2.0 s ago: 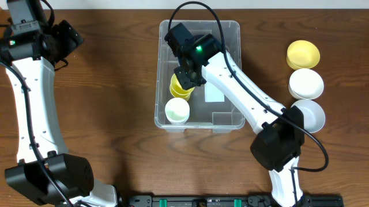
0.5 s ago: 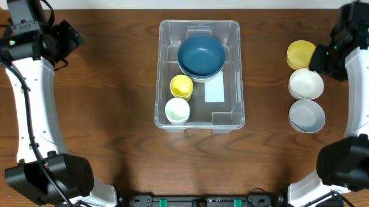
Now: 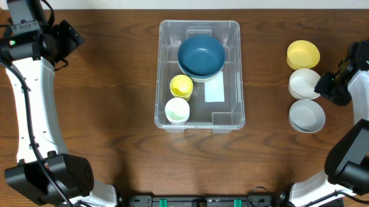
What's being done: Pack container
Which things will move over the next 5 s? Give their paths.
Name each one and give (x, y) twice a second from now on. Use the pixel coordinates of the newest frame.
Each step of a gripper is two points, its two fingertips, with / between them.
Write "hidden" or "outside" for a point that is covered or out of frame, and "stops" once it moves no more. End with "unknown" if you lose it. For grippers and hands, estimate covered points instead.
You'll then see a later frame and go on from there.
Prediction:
white bowl: (306, 84) (306, 84) (306, 84) (306, 84) (306, 84) (306, 84) (304, 85) (302, 85) (298, 82) (287, 71) (256, 76)
robot's right gripper: (320, 92)/(332, 99) (316, 93)/(326, 101) (312, 93)/(321, 100) (312, 93)/(321, 100) (314, 92)/(321, 98) (315, 90)/(321, 96) (315, 93)/(318, 95) (315, 94)/(315, 94) (310, 91)/(310, 91) (303, 74)/(303, 74) (279, 64)/(279, 64)

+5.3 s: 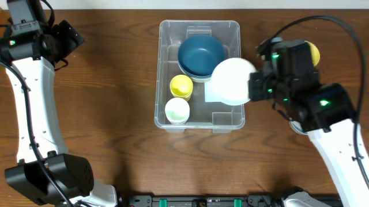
white bowl: (234, 82) (215, 91) (208, 102) (213, 106) stops
grey bowl: (307, 118) (307, 118) (307, 118) (307, 118) hidden (307, 118) (307, 118) (307, 118) (307, 118) (306, 118) (295, 112)
robot's right gripper: (253, 77)/(253, 77) (233, 85)/(233, 85) (223, 95)/(223, 95) (219, 97)/(226, 95) (235, 85)/(250, 83) (332, 92)/(350, 102) (333, 112)/(345, 126) (318, 122)/(327, 133) (317, 125)/(323, 134) (313, 130)/(315, 131) (310, 114)/(310, 114)

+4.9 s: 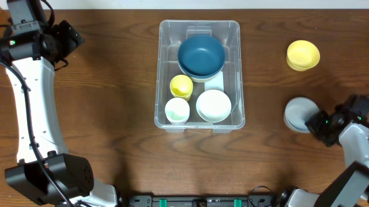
grey bowl: (302, 115) (264, 101) (226, 88) (212, 88) (213, 95) (214, 100) (214, 105) stops
robot's right gripper: (311, 125)/(311, 125) (278, 60)/(278, 60) (232, 72)/(232, 72) (229, 86)/(229, 86) (230, 90)/(231, 90) (223, 85)/(238, 83) (275, 58)/(291, 63) (322, 51)/(338, 65) (304, 60)/(314, 72) (305, 66)/(311, 73) (307, 68)/(310, 71)

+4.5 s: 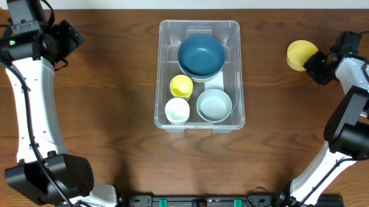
yellow bowl: (303, 55) (299, 57) (295, 59) (283, 51) (243, 76) (218, 94) (216, 99) (214, 103) stops
robot's right gripper: (305, 66)/(311, 73) (307, 68)/(310, 71) (306, 69)/(306, 69) (298, 48)/(298, 48) (239, 73)/(240, 73) (235, 87)/(236, 87) (224, 90)/(237, 87) (230, 84)/(242, 82) (229, 90)/(240, 85) (222, 93)/(233, 87) (219, 94)/(229, 86)

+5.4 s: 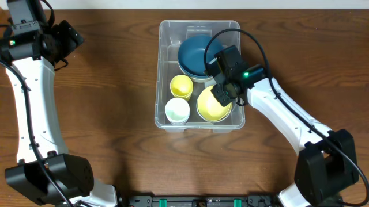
robot's right gripper: (220, 92)/(224, 89) (222, 91)/(222, 91) (222, 92)/(223, 92) (220, 92)/(220, 92) (219, 92)/(219, 92) (216, 96)/(224, 90) (225, 87)/(236, 81) (255, 72)/(291, 68) (256, 73)/(291, 69) (260, 51)/(299, 46) (315, 70)/outside

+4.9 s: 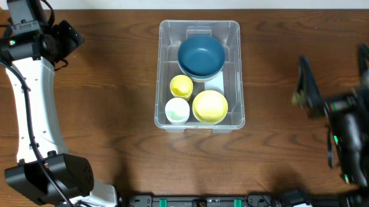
robot's left gripper: (49, 55)/(74, 35) (49, 55)/(74, 35) (49, 55)/(74, 35) (49, 55)/(74, 35) (49, 55)/(74, 35) (49, 55)/(74, 35) (49, 55)/(74, 35) (49, 55)/(74, 35) (29, 48)/(59, 25) outside/(36, 116) outside/(83, 199)
robot's right gripper: (308, 58)/(365, 49) (314, 109)/outside (286, 110)/(328, 106) (271, 110)/(306, 106) (259, 117)/(292, 110) (257, 120)/(289, 112) stops

